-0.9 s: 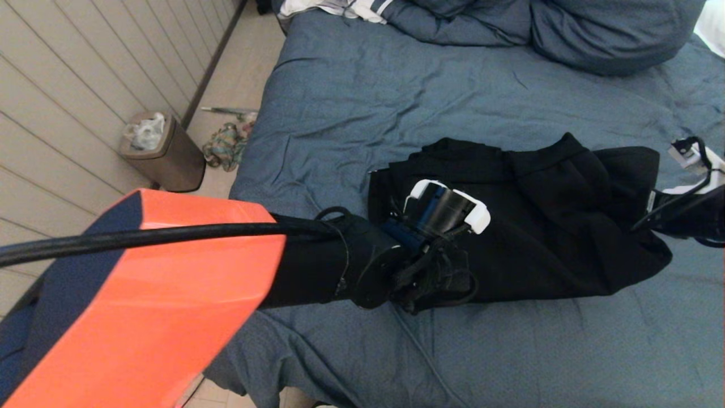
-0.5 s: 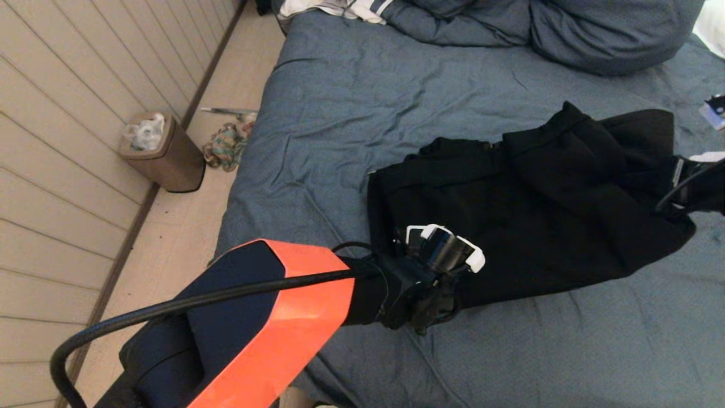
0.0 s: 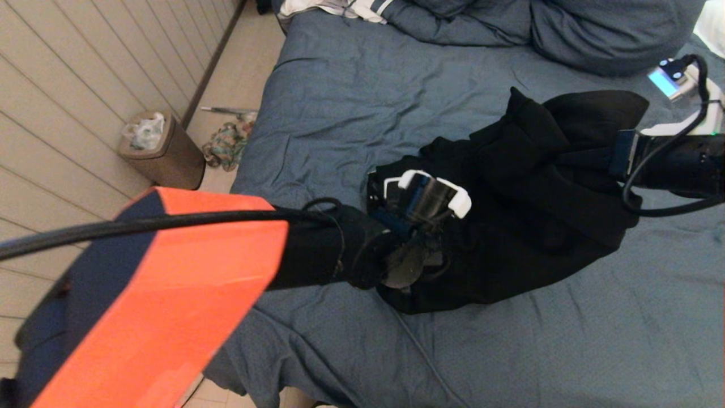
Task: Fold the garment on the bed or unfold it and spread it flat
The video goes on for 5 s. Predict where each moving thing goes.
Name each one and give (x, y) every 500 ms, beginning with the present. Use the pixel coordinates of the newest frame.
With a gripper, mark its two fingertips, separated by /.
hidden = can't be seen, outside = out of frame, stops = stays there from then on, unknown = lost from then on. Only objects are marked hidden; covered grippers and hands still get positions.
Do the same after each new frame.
black garment: (507, 205) (471, 211) (458, 215) (446, 217) (440, 219) (439, 220) stops
robot's left gripper: (415, 242)/(416, 242) (331, 171)/(332, 170) (285, 247)/(286, 246) (279, 267)/(280, 267) (277, 272)/(278, 272) (285, 278)/(286, 278) (288, 283)/(289, 282) (289, 285)/(290, 285) (290, 286)/(291, 286) (289, 291)/(291, 290) (290, 294)/(291, 294)
robot's right gripper: (564, 156)/(567, 157) (493, 173)/(496, 173) (418, 215)/(421, 214) (401, 220)/(428, 214) (438, 176)/(466, 176) (447, 247)/(448, 246) (433, 269)/(434, 269) (435, 242)/(436, 242) (452, 167)/(453, 167) (412, 185)/(414, 185) (406, 210)/(407, 210)

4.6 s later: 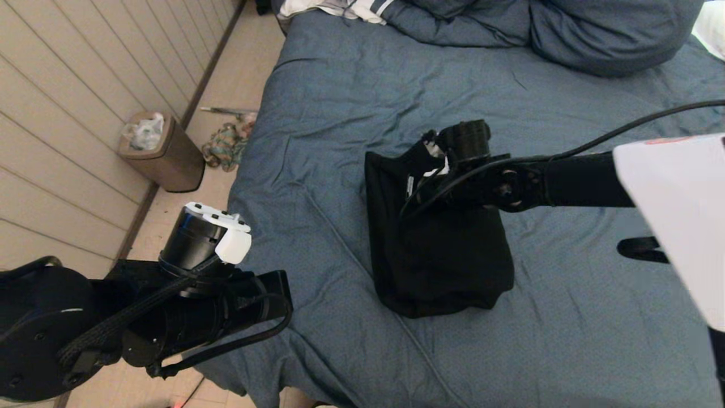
robot's left gripper: (290, 292)/(291, 292) (290, 294)/(291, 293) (256, 253)/(257, 253) outside outside outside outside outside outside outside outside
robot's right gripper: (408, 195)/(409, 195) (408, 206)/(409, 206) (457, 141)/(459, 141) outside outside outside outside stops

